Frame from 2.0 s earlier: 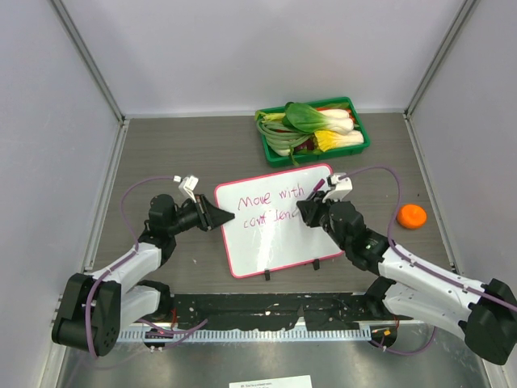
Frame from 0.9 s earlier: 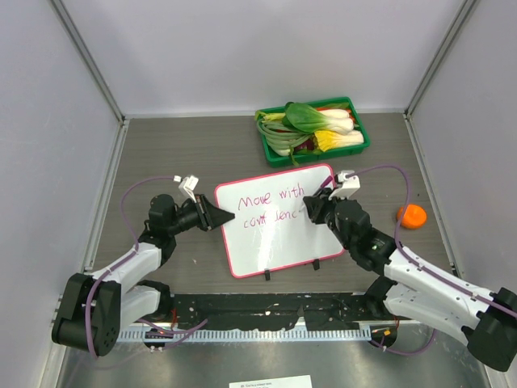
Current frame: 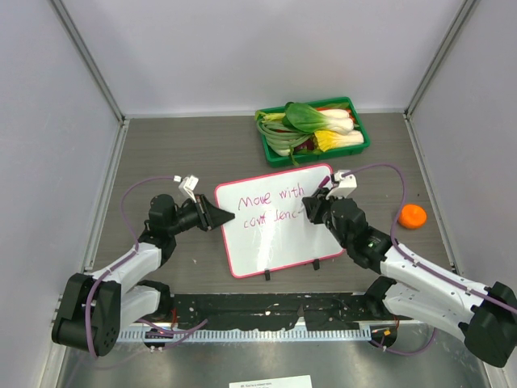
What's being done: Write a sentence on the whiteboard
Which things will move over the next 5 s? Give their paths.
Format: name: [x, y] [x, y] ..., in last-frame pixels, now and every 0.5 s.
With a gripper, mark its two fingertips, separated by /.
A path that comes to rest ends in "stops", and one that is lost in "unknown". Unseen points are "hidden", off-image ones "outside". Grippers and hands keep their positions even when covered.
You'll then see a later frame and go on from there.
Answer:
white marker with magenta cap: [313, 196] [317, 193] [314, 192] [314, 195] [317, 197] [319, 194] [321, 190] [326, 187] [328, 188] [327, 191] [327, 193]
robot's right gripper: [306, 199]/[309, 198] [309, 197]/[312, 197] [306, 195]/[309, 195] [305, 199]/[308, 199] [308, 202]/[311, 202] [310, 200]/[313, 200] [311, 194]/[314, 194] [317, 190]/[320, 190] [319, 190]/[322, 191] [318, 196]/[321, 196] [317, 194]/[320, 195]

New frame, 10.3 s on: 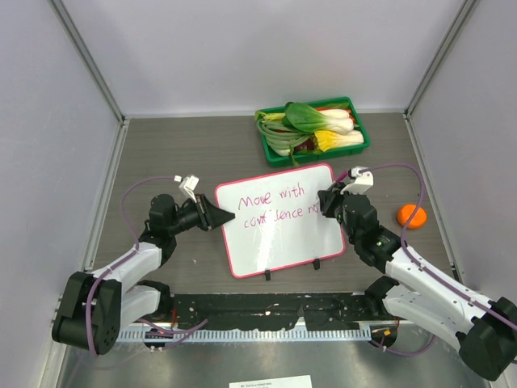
white marker with magenta cap: [330, 189] [334, 189] [337, 189] [338, 191] [339, 191] [341, 192] [342, 192] [341, 189] stops
robot's right gripper: [321, 192]/[325, 192] [325, 191]/[328, 191] [327, 192]/[330, 192] [330, 199]/[333, 199] [331, 194]/[334, 195] [332, 196]/[335, 197] [333, 198]/[336, 199] [333, 193]/[336, 194] [331, 190]/[334, 190] [332, 183]/[335, 184] [337, 189]/[340, 190]

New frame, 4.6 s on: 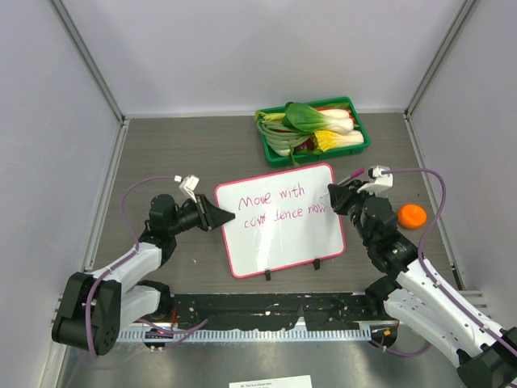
white marker with magenta cap: [342, 183] [344, 187] [346, 191] [347, 192] [348, 191] [352, 189] [358, 187] [363, 191] hidden [361, 209] [362, 212]
robot's left gripper: [231, 214]/[233, 215] [231, 214]/[233, 215] [231, 214]/[233, 215] [231, 214]/[233, 215] [231, 214]/[233, 215] [231, 214]/[233, 215] [219, 216]/[233, 218] [215, 215]/[230, 217] stops
robot's right gripper: [332, 185]/[335, 186] [338, 192]/[342, 192] [339, 194]/[342, 195] [338, 194]/[341, 195] [339, 193]/[342, 194] [339, 195]/[342, 195] [348, 190]/[351, 191] [358, 192]/[361, 193] [365, 199]/[369, 200] [360, 215]/[363, 216] [353, 209]/[374, 215]

